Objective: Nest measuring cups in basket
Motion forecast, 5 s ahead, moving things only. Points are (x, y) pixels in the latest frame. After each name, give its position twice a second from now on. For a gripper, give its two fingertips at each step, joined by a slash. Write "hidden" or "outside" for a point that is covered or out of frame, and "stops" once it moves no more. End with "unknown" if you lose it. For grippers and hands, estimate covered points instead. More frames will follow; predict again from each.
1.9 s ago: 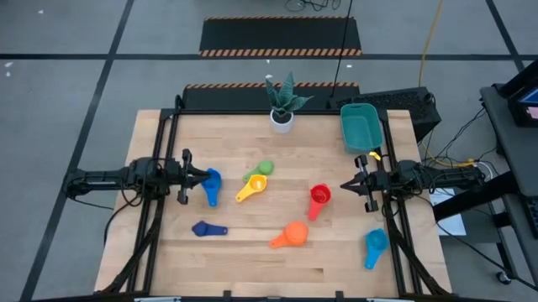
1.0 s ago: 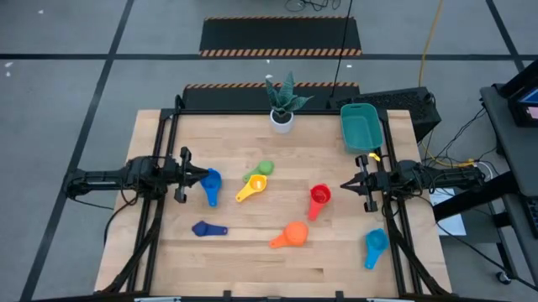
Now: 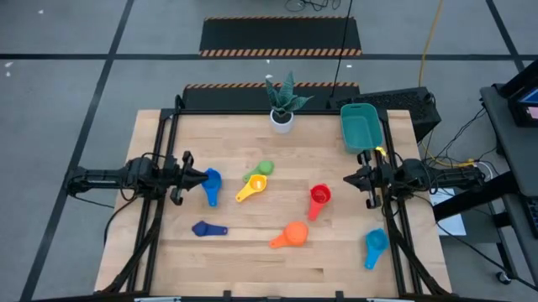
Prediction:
robot's left gripper: (209, 176)/(208, 178) (187, 162)/(186, 164) (192, 173)/(191, 176) (227, 203)/(226, 206) (247, 218)/(246, 221) (257, 235)/(253, 242) (272, 249)/(266, 257) (278, 249)/(271, 256) (276, 238)/(270, 244) (276, 237)/(272, 240) (272, 232)/(272, 232)
robot's right gripper: (342, 180)/(342, 180) (340, 180)/(340, 180) (334, 184)/(334, 184) (331, 180)/(331, 180) (330, 176)/(330, 176) stops

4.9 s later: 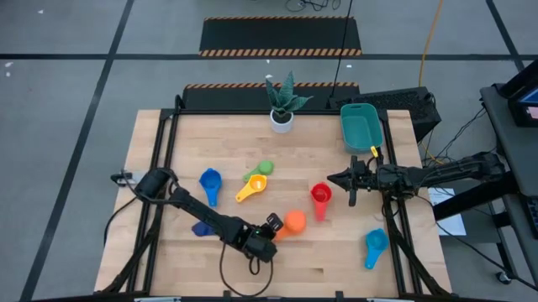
orange measuring cup: (290, 225) (281, 226) (284, 234) (285, 229) (285, 227) (287, 220) (284, 211) (280, 203) (275, 196) stops
robot's left gripper: (274, 233)/(274, 234) (263, 235)/(263, 236) (261, 244)/(261, 244) (269, 241)/(269, 242) (272, 236)/(272, 237) (275, 228)/(275, 228) (271, 222)/(272, 224) (267, 220)/(269, 224) (265, 220)/(266, 226) (254, 206)/(256, 212) (252, 199)/(254, 205)

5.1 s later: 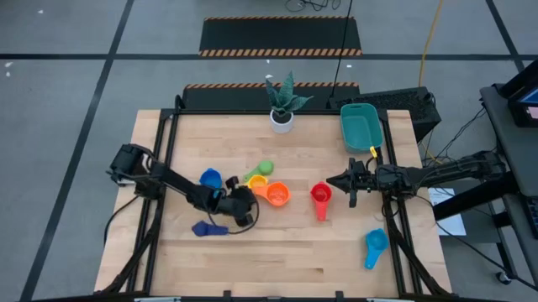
orange measuring cup: (273, 193) (277, 197) (280, 201) (284, 207) (288, 220) stops
yellow measuring cup: (253, 187) (260, 184) (267, 181) (272, 179) stops
robot's left gripper: (252, 194)/(255, 200) (250, 170)/(253, 176) (258, 175)/(259, 181) (265, 201)/(265, 208) (269, 215)/(268, 223) (282, 232)/(281, 240) (293, 250)/(293, 258) (283, 236)/(284, 243) (269, 233)/(271, 240) (213, 206)/(217, 211) (200, 207)/(206, 209)

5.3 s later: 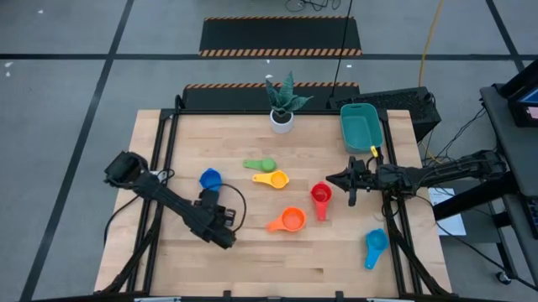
royal blue measuring cup: (211, 185) (211, 185) (211, 185) (211, 185) (211, 185) (210, 185) (209, 185) (209, 185) (209, 185) (212, 185) (223, 189)
robot's left gripper: (205, 204)/(216, 206) (203, 199)/(222, 201) (201, 196)/(219, 199) (201, 194)/(213, 197) (201, 196)/(209, 200) (193, 195)/(202, 200) (191, 194)/(205, 201) (192, 193)/(206, 200) (197, 194)/(209, 201) (203, 195)/(209, 200) (209, 198)/(213, 202)

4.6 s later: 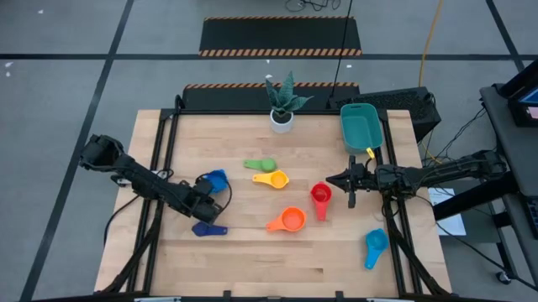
royal blue measuring cup: (213, 185) (226, 190) (239, 196) (248, 205) (249, 217) (248, 221) (248, 221) (249, 221) (249, 224) (254, 224) (266, 223)
robot's left gripper: (204, 195)/(209, 200) (214, 200)/(218, 205) (233, 207)/(235, 213) (239, 216)/(239, 223) (238, 225)/(237, 231) (238, 226)/(237, 232) (238, 226)/(236, 232) (238, 226)/(236, 232) (238, 224)/(236, 234) (239, 219)/(238, 233) (242, 216)/(240, 231)
robot's right gripper: (326, 179)/(326, 179) (326, 178)/(326, 178) (319, 188)/(319, 188) (283, 208)/(282, 208) (266, 218)/(265, 211) (265, 218)/(264, 212) (263, 219)/(261, 214) (262, 216)/(261, 215) (262, 216)/(262, 216) (264, 217)/(264, 217) (283, 218)/(283, 218)

